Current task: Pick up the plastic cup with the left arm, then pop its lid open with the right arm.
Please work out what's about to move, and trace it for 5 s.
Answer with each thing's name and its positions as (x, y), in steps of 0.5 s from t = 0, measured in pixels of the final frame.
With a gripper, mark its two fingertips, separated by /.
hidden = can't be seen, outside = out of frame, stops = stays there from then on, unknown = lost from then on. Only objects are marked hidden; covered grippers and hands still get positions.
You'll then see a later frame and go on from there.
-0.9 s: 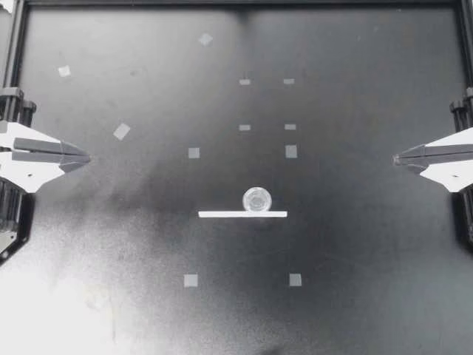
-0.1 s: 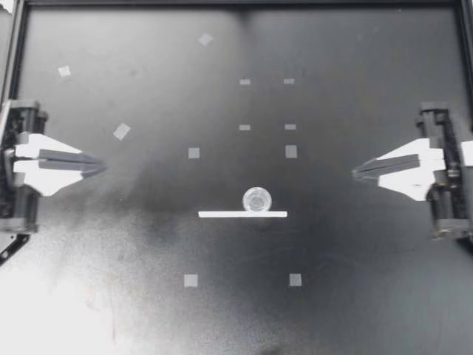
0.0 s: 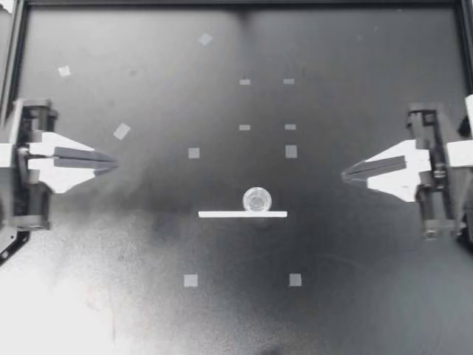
clear round lid: (257, 200) (257, 200) (257, 200) (257, 200) (257, 200) (257, 200) (257, 200) (257, 200) (267, 203) (267, 202) (268, 194)
robot's left gripper: (101, 160)/(101, 160) (148, 169)/(148, 172) (177, 164)/(177, 195) (208, 174)/(208, 204) (224, 174)/(225, 214) (232, 177)/(233, 216) (240, 180)/(241, 219) (245, 180)/(246, 218) (247, 180)/(249, 218) (250, 185)/(251, 214) (251, 190)/(252, 204)
robot's right gripper: (357, 170)/(357, 170) (321, 181)/(321, 181) (295, 179)/(295, 179) (276, 187)/(276, 187) (272, 191)/(272, 191) (273, 194)/(273, 194) (272, 195)/(272, 195) (270, 197)/(270, 197) (273, 199)/(273, 199) (273, 199)/(273, 199) (277, 196)/(277, 196)

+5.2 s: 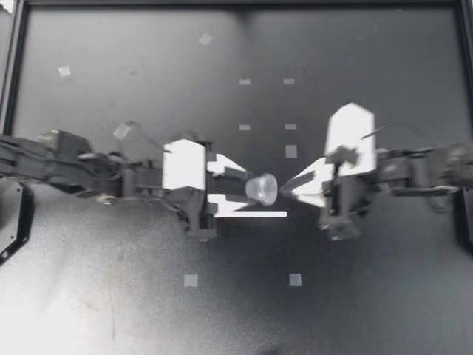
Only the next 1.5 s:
clear plastic cup: (262, 189) (232, 164) (243, 167) (241, 169)
clear round lid: (268, 189) (233, 164) (240, 168) (224, 175)
robot's left gripper: (249, 180)/(250, 195) (218, 156)/(219, 173) (233, 160)/(234, 177) (233, 162)/(234, 179)
robot's right gripper: (288, 187)/(288, 185) (311, 178)/(307, 163) (277, 182)/(269, 170) (321, 180)/(289, 152)

